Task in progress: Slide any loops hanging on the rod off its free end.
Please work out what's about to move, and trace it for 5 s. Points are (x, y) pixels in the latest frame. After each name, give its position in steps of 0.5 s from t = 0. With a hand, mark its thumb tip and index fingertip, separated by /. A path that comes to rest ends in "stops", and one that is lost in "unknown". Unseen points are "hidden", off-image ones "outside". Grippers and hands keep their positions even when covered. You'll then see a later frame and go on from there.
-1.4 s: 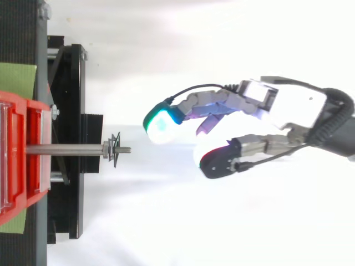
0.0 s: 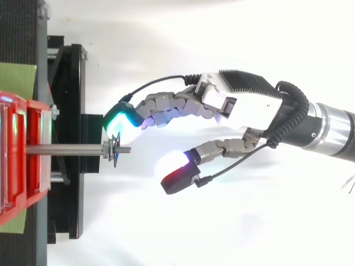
robot hand with glowing fingertips: (159, 177)/(117, 139) (147, 179)/(104, 140) (134, 180)/(90, 141) (123, 181)/(80, 142) (122, 183)/(81, 144) (124, 189)/(86, 154) (123, 189)/(88, 158) (117, 193)/(84, 165) (117, 188)/(86, 163) (120, 177)/(89, 152) (121, 174)/(89, 150)

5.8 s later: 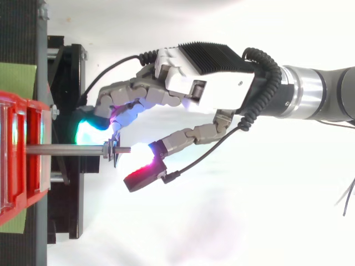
large black rectangular loop: (116, 150) (120, 150) (121, 152) (137, 148) (167, 135) (181, 126) (186, 113) (183, 115) (181, 112) (184, 114) (187, 115)
small black rectangular loop: (110, 150) (111, 151) (112, 154) (127, 151) (153, 136) (166, 126) (183, 113) (189, 113) (186, 168) stops
small black rectangular loop: (114, 147) (115, 149) (116, 152) (131, 149) (159, 135) (174, 126) (191, 108) (196, 112) (197, 115) (198, 113) (202, 122)
robot hand with glowing fingertips: (121, 170)/(89, 147) (119, 168)/(95, 158) (118, 167)/(101, 164) (134, 159)/(119, 156) (161, 147)/(147, 145) (175, 140)/(164, 141) (186, 123)/(175, 132) (188, 144)/(170, 134) (187, 139)/(170, 134) (186, 133)/(171, 134) (186, 135)/(172, 136)

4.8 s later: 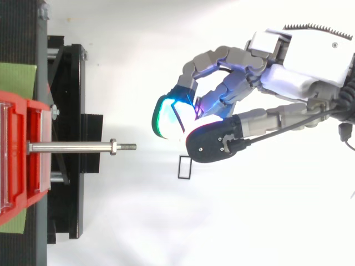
large black rectangular loop: (187, 116) (187, 114) (197, 116) (200, 118) (201, 119) (202, 120) (201, 129) (204, 140) (225, 155) (243, 159) (229, 165)
small black rectangular loop: (199, 111) (206, 139) (213, 167) (213, 167) (213, 167) (213, 167) hidden hidden (213, 167) (213, 167) hidden
robot hand with glowing fingertips: (187, 140)/(171, 134) (185, 127)/(173, 138) (189, 131)/(183, 139) (193, 133)/(187, 139) (193, 139)/(186, 140) (193, 140)/(185, 140) (192, 150)/(184, 147) (195, 162)/(189, 157) (216, 173)/(215, 166) (235, 179)/(231, 171) (223, 187)/(215, 179)

